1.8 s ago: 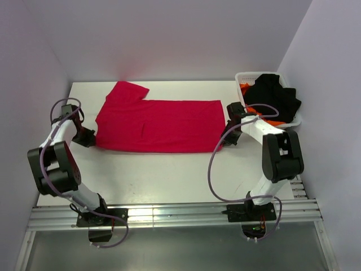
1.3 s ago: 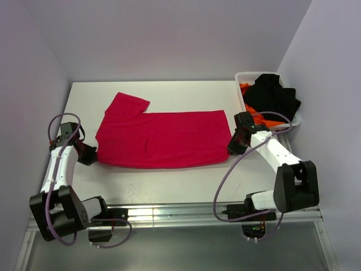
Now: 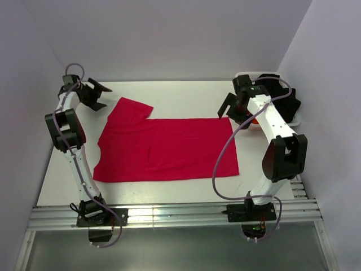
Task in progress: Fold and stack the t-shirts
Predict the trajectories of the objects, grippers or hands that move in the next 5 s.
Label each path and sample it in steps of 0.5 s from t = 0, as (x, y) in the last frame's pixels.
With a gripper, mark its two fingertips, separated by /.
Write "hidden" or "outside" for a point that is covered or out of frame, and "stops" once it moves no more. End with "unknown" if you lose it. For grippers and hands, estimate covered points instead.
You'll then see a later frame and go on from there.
robot's left gripper: (106, 104)/(111, 90) (112, 100)/(117, 87) (120, 99)/(126, 88) (124, 99)/(129, 92) (119, 100)/(127, 94) (119, 101)/(126, 97) (120, 101)/(126, 98) (126, 102)/(129, 101) (127, 102)/(127, 102) (127, 105)/(127, 105) (126, 111)/(126, 111)
robot's right gripper: (221, 119)/(238, 128) (220, 110)/(236, 118) (219, 108)/(235, 116) (222, 118)/(239, 126) (223, 119)/(239, 128) (222, 121)/(238, 129) (223, 120)/(239, 129) (225, 123)/(240, 131) (223, 122)/(238, 131) (222, 112)/(237, 121) (222, 115)/(237, 124)

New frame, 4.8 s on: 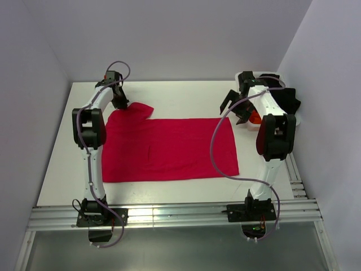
robot's left gripper: (126, 109)/(126, 109) (126, 113)/(126, 113) (126, 115)/(126, 115) (126, 114)/(126, 114) (126, 113)/(126, 113) (126, 113)/(126, 113) (125, 114)/(125, 114) (124, 115)/(124, 115) (118, 105)/(118, 105) (112, 106)/(112, 106) (109, 108)/(109, 108)
robot's right gripper: (222, 114)/(236, 123) (222, 107)/(236, 116) (218, 111)/(231, 118) (217, 111)/(231, 118) (219, 111)/(234, 117) (221, 117)/(235, 121) (221, 126)/(230, 128) (225, 128)/(225, 128) (226, 127)/(226, 127) (226, 126)/(226, 126) (231, 128)/(231, 128)

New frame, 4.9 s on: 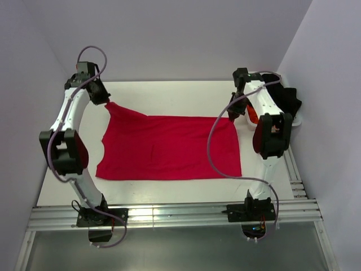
red t-shirt: (165, 146) (166, 162) (166, 162) (166, 162) (166, 162) (166, 162) (174, 158) (172, 159) (170, 160) stops
robot's left gripper: (108, 101)/(108, 101) (104, 151)/(122, 142) (103, 149)/(121, 139) (113, 148)/(128, 139) (115, 146)/(129, 138) (114, 146)/(128, 138) (114, 144)/(129, 136) (112, 143)/(127, 135) (112, 143)/(127, 135) (110, 145)/(126, 138) (121, 157)/(134, 148)
robot's right gripper: (231, 121)/(231, 121) (225, 166)/(242, 174) (223, 144)/(240, 152) (223, 164)/(241, 173) (225, 170)/(239, 178) (231, 170)/(231, 170) (231, 128)/(231, 128) (236, 131)/(236, 131) (237, 160)/(237, 160) (229, 157)/(246, 165) (230, 150)/(246, 159)

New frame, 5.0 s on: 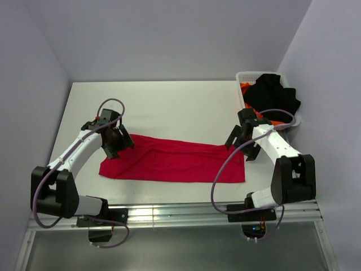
robot's left gripper: (120, 156)/(133, 148) (125, 142)/(140, 136) (128, 139)/(142, 136) (131, 145)/(144, 142) (133, 145)/(143, 143) (133, 144)/(140, 143) (130, 146)/(140, 144) (133, 147)/(139, 146) (134, 145)/(134, 145) (137, 149)/(137, 149) (139, 173)/(158, 168)
robot's right gripper: (230, 150)/(246, 159) (231, 156)/(247, 166) stops

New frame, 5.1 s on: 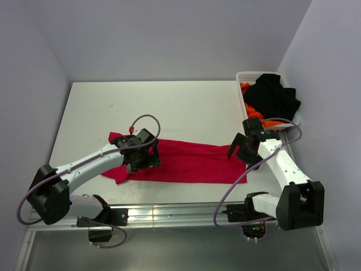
red t-shirt: (170, 161) (170, 161) (173, 158) (174, 147) (165, 149) stops
robot's left gripper: (138, 171)/(157, 166) (129, 162)/(140, 155) (142, 155)/(142, 155) (154, 121)/(154, 121) (163, 93)/(173, 84) (121, 95)/(137, 84) (116, 179)/(134, 169) (124, 189)/(140, 178) (129, 204)/(146, 194) (133, 205)/(147, 193) (134, 204)/(145, 195)
robot's right gripper: (230, 158)/(247, 168) (222, 147)/(238, 155) (225, 161)/(225, 161) (200, 178)/(200, 178) (142, 183)/(158, 179) (165, 179)/(184, 175) (166, 187)/(182, 189) (150, 203)/(168, 204) (170, 202)/(188, 204) (166, 205)/(181, 203) (171, 203)/(171, 203)

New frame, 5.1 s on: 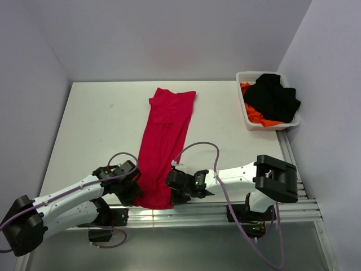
red t-shirt: (163, 150) (166, 149) (171, 148) (173, 143) (174, 138) (174, 136) stops
robot's left gripper: (134, 203)/(143, 196) (136, 198)/(136, 198) (147, 195)/(147, 195) (161, 189)/(161, 189) (157, 164)/(157, 164) (154, 146)/(154, 146) (140, 121)/(156, 113) (129, 147)/(145, 137) (142, 170)/(158, 160) (151, 177)/(167, 167) (150, 177)/(164, 167)
robot's right gripper: (171, 203)/(171, 203) (182, 201)/(182, 201) (195, 199)/(195, 199) (198, 187)/(198, 187) (203, 168)/(203, 168) (196, 145)/(196, 145) (177, 113)/(194, 115) (196, 144)/(214, 149) (193, 159)/(210, 164) (192, 162)/(206, 167) (193, 167)/(199, 169)

